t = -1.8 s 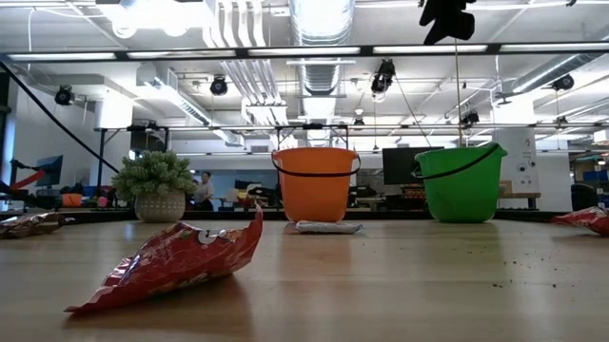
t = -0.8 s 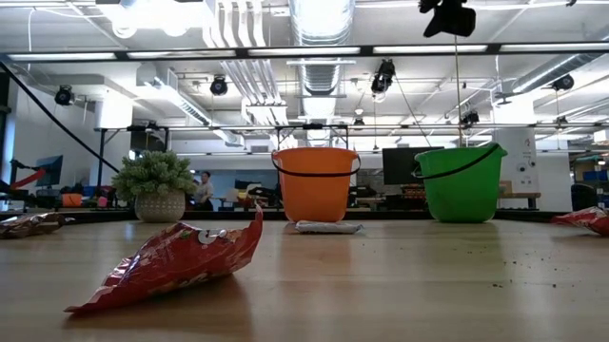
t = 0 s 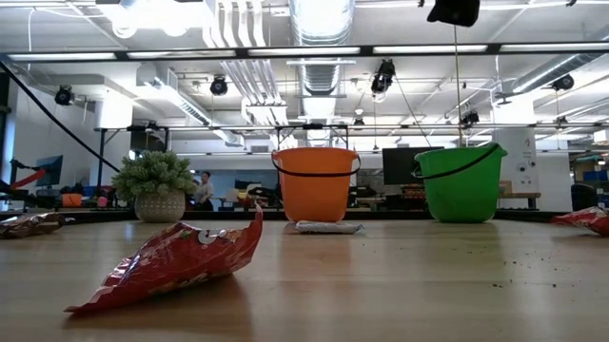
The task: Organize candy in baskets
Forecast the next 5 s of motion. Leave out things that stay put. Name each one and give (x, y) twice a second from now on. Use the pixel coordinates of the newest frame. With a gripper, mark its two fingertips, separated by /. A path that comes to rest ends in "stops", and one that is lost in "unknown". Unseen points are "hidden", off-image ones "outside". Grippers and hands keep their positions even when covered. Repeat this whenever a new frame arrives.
robot's left gripper: outside outside outside outside outside outside (192, 8)/(193, 8) (214, 10)/(214, 10) (237, 29)/(238, 29) (270, 50)/(271, 50) (305, 77)/(305, 77)
robot's right gripper: outside/(428, 18) outside/(429, 14) outside/(432, 12) outside/(431, 12) outside/(431, 13) outside/(428, 22) (422, 15)/(430, 36) (421, 33)/(430, 47) (422, 46)/(433, 52) (420, 52)/(429, 55) (422, 56)/(430, 58)

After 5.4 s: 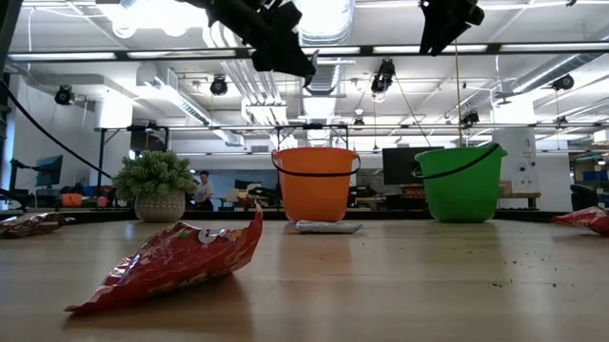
robot's left gripper: (312, 74)/(314, 71) (312, 74)/(315, 69) (312, 72)/(314, 69) (308, 33)/(308, 32) (303, 34)/(303, 33) (301, 37)/(301, 36) (296, 42)/(296, 41) (294, 44)/(294, 43) (285, 51)/(285, 50) (262, 61)/(262, 60) (263, 61)/(262, 60)
robot's right gripper: (421, 56)/(431, 59) (421, 56)/(430, 58) (420, 55)/(430, 59) (419, 53)/(430, 60) (425, 52)/(434, 61) (420, 55)/(429, 62) (416, 84)/(419, 89) (445, 80)/(451, 87) (485, 97)/(489, 104) (524, 129)/(526, 134) (560, 147)/(558, 153)

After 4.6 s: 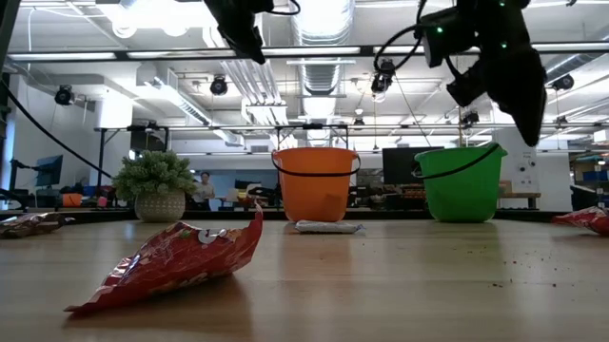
small red candy packet: (586, 220) (586, 220) (586, 220) (586, 220) (594, 221) (589, 212) (496, 130) (413, 56) (409, 59) (435, 89) (458, 110)
robot's left gripper: (262, 61)/(262, 60) (263, 61)/(262, 60) (263, 61)/(263, 60) (263, 61)/(263, 60) (263, 61)/(263, 60) (263, 61)/(263, 60) (269, 57)/(269, 56) (298, 24)/(298, 24) (302, 30)/(302, 29) (306, 26)/(306, 26) (306, 26)/(306, 26)
robot's right gripper: (531, 135)/(534, 140) (570, 148)/(565, 156) outside/(598, 176) outside/(606, 199) outside outside (506, 131)/(506, 131) (411, 59)/(411, 59) (405, 62)/(406, 62) (434, 96)/(434, 96) (458, 115)/(459, 115)

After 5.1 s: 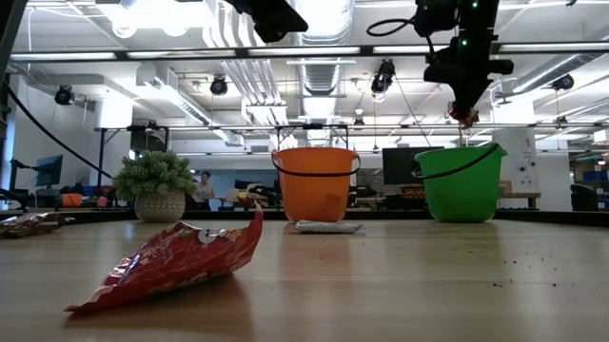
robot's left gripper: (306, 26)/(306, 26) (307, 29)/(306, 26) (287, 53)/(286, 45) (260, 76)/(260, 68) (268, 101)/(269, 91) (276, 107)/(277, 97) (274, 109)/(275, 94) (294, 143)/(294, 130) (304, 173)/(304, 162) (318, 190)/(321, 181) (318, 221)/(323, 216)
robot's right gripper: (462, 117)/(462, 117) (453, 118)/(459, 117) (447, 118)/(454, 115) (436, 115)/(443, 113) (436, 115)/(442, 113) (436, 115)/(442, 113) (434, 114)/(441, 112) (433, 114)/(440, 112) (454, 102)/(461, 99) (464, 76)/(473, 75) (465, 76)/(474, 75)

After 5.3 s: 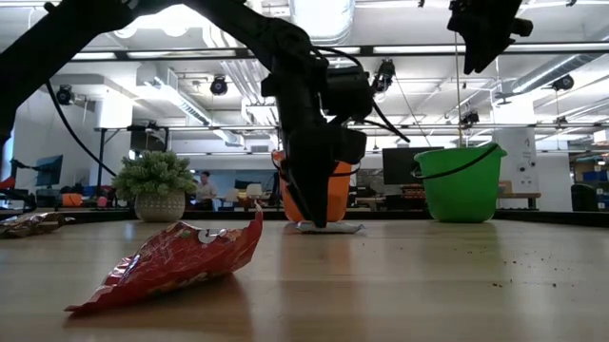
silver-white wrapped candy bar: (328, 227) (325, 226) (319, 190) (321, 141) (313, 131) (312, 133) hidden hidden hidden hidden hidden
robot's left gripper: (316, 234)/(320, 231) (311, 239)/(312, 239) (305, 189)/(305, 189) (319, 134)/(319, 134) (305, 133)/(305, 132) (306, 135)/(306, 135) (301, 138)/(304, 134) (282, 128)/(284, 122) (268, 92)/(269, 85) (258, 64)/(259, 56) (256, 57)/(256, 49)
robot's right gripper: (466, 76)/(475, 75) (466, 76)/(475, 75) (466, 76)/(475, 75) (468, 79)/(476, 78) (468, 80)/(476, 79) (468, 80)/(476, 79) (466, 84)/(473, 83) (446, 80)/(451, 85) (420, 68)/(423, 79) (382, 39)/(385, 56) (349, 16)/(355, 38)

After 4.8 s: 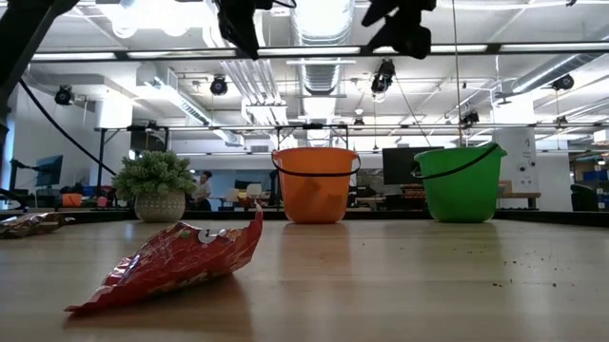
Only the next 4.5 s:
robot's right gripper: (365, 23)/(369, 43) (326, 20)/(336, 44) (303, 21)/(318, 50) (265, 43)/(289, 78) (222, 41)/(253, 84) (215, 93)/(253, 139) (213, 126)/(254, 174) (212, 135)/(253, 182) (205, 142)/(254, 194) (188, 137)/(239, 193)

